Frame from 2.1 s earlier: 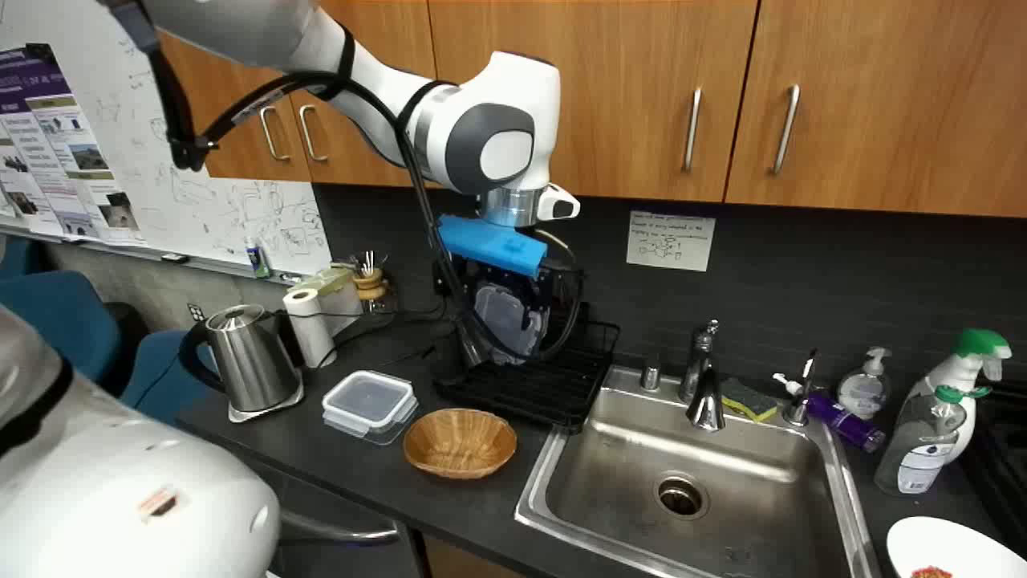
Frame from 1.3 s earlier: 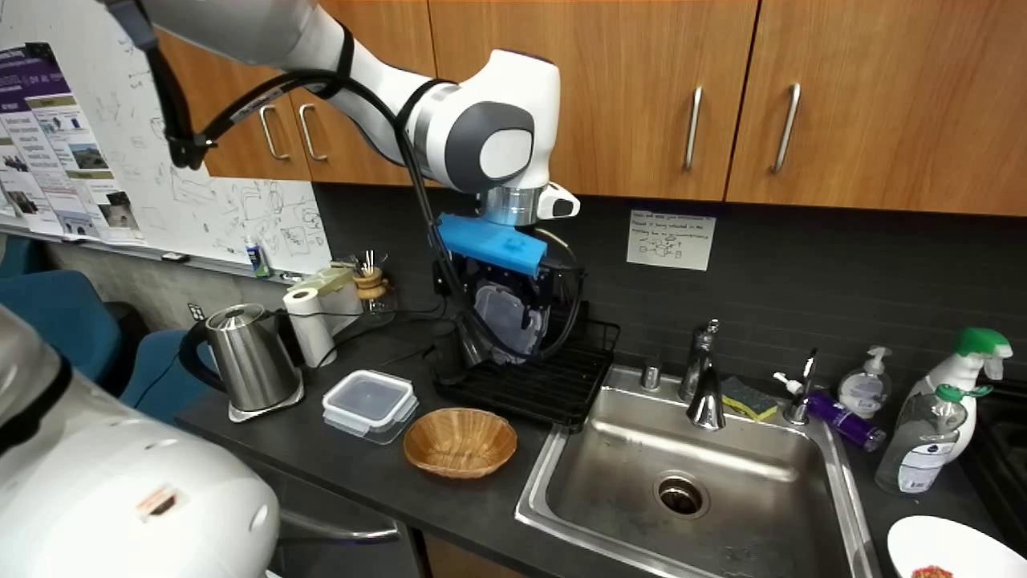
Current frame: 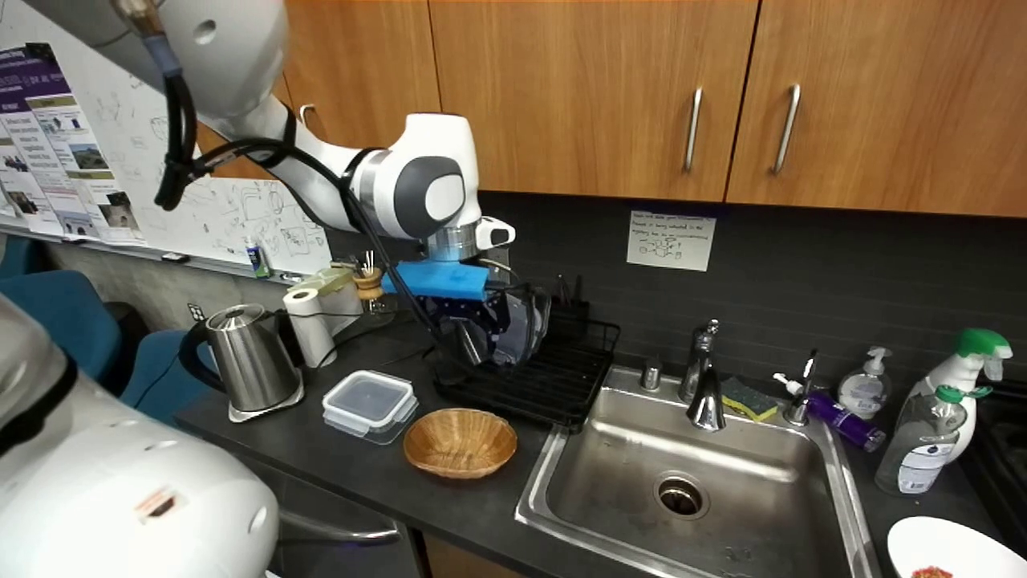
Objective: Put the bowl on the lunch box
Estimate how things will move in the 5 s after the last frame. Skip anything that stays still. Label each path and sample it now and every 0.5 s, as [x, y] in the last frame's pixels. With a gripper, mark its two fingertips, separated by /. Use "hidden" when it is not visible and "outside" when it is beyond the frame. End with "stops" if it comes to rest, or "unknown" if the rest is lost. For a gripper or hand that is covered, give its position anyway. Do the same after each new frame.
gripper: [490, 352]/[440, 347] [466, 370]/[422, 364] [456, 391]/[415, 385] [456, 376]/[417, 370] [438, 380]/[402, 367] [433, 395]/[400, 377] [434, 410]/[403, 389] [438, 414]/[405, 394] [442, 419]/[408, 401] [451, 412]/[417, 397] [458, 412]/[423, 398]

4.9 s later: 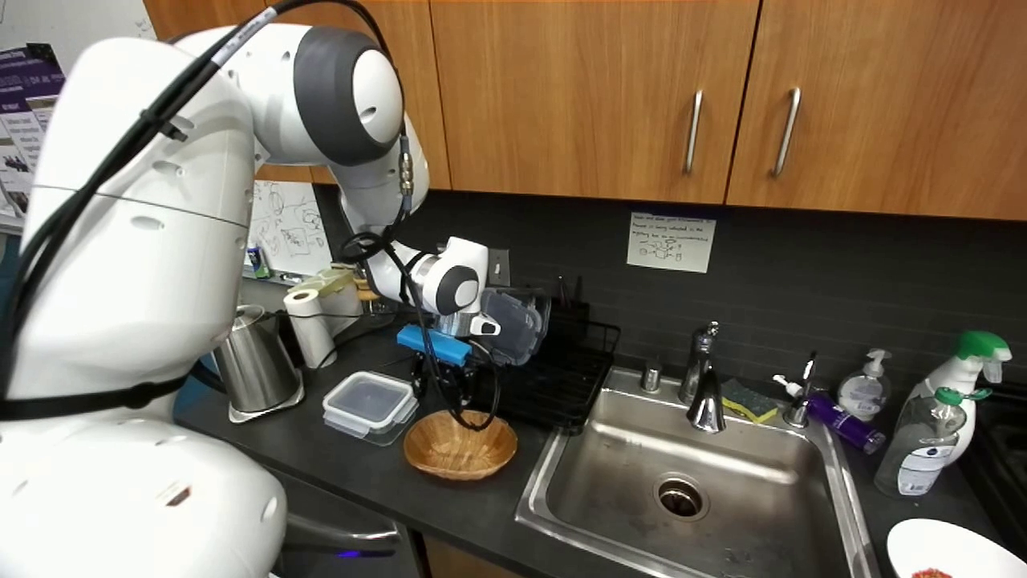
gripper: [458, 413]/[423, 398] [457, 413]/[421, 399] [452, 418]/[417, 404] [452, 426]/[418, 411] [448, 428]/[416, 417] [451, 428]/[420, 416] [453, 428]/[423, 416] [452, 427]/[423, 416] [449, 424]/[432, 416] [447, 424]/[436, 420] [446, 425]/[439, 421]

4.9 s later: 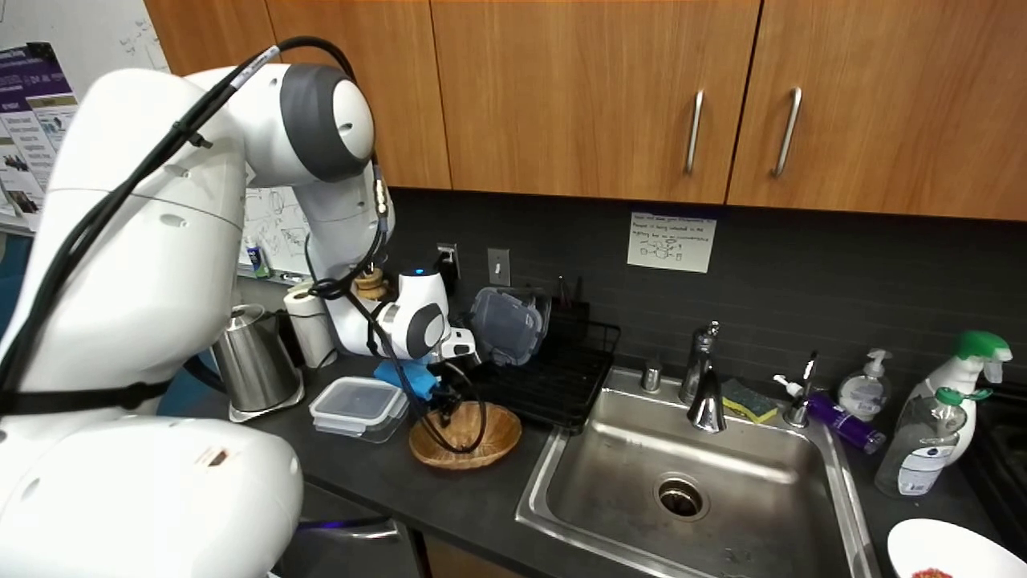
wooden bowl: [465, 435] [464, 436] [464, 439] [462, 443] [458, 446] [452, 453] [441, 446] [423, 406] [413, 390] stops
gripper: [446, 424]/[438, 421] [444, 427]/[438, 424] [437, 433]/[433, 431] [432, 439]/[429, 438] [424, 442]/[421, 441] [417, 446]/[414, 444] [406, 437]/[404, 436] [388, 400]/[386, 399] [381, 384]/[378, 383] stops

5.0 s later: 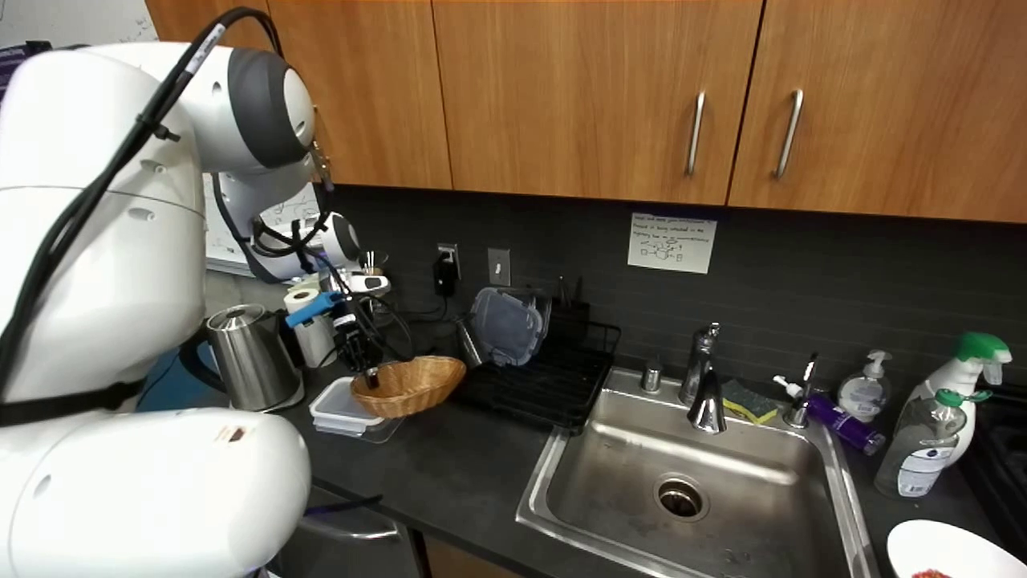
gripper: [374, 387]/[372, 388] [368, 381]/[366, 383] [375, 387]/[372, 388] [382, 398]/[379, 400] [386, 402]/[383, 404] [389, 402]/[386, 404] [389, 402]/[386, 404] [389, 402]/[386, 404] [378, 398]/[375, 400] stops

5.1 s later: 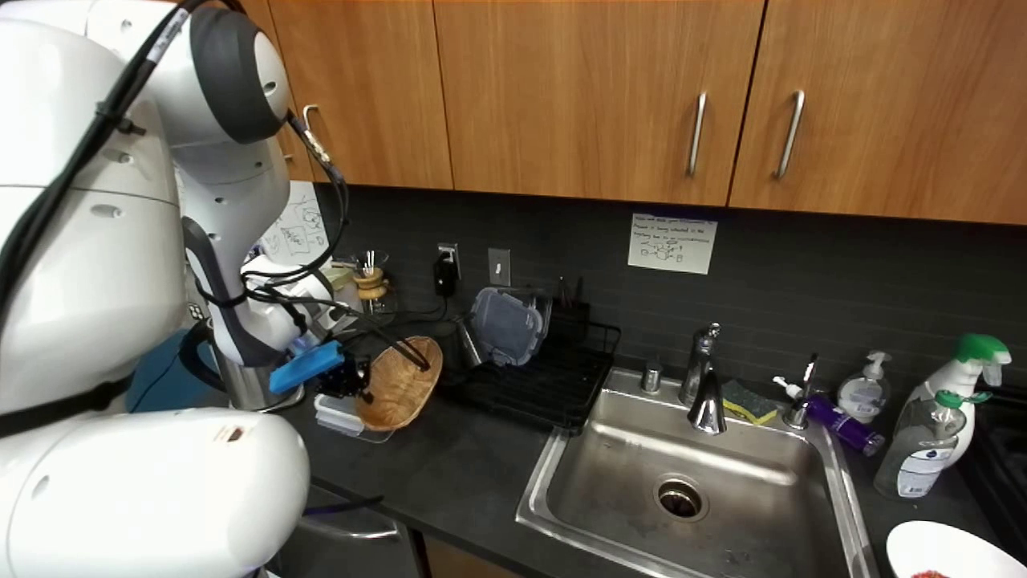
wooden bowl: [400, 384] [398, 379] [392, 374] [385, 365] [376, 364] [362, 372] [359, 376] [354, 383] stops
gripper: [370, 399]/[367, 401] [368, 397]/[364, 399] [360, 395]/[356, 397] [353, 381]/[350, 383] [345, 381]/[342, 383] [332, 390]/[329, 393] [331, 393]/[327, 395] [325, 408]/[321, 410] stops

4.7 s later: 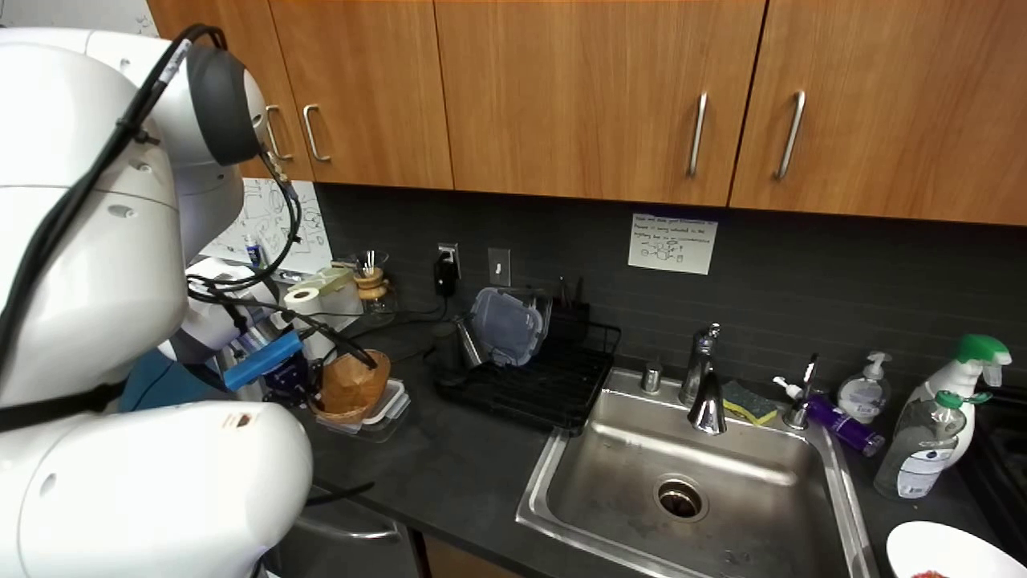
gripper: [323, 407]/[319, 410] [323, 407]/[319, 410] [323, 407]/[319, 410] [323, 407]/[319, 410] [326, 405]/[316, 411] [333, 387]/[304, 406] [332, 378]/[296, 400] [311, 377]/[273, 396] [309, 375]/[271, 393] [292, 381]/[252, 399] [301, 385]/[259, 399]

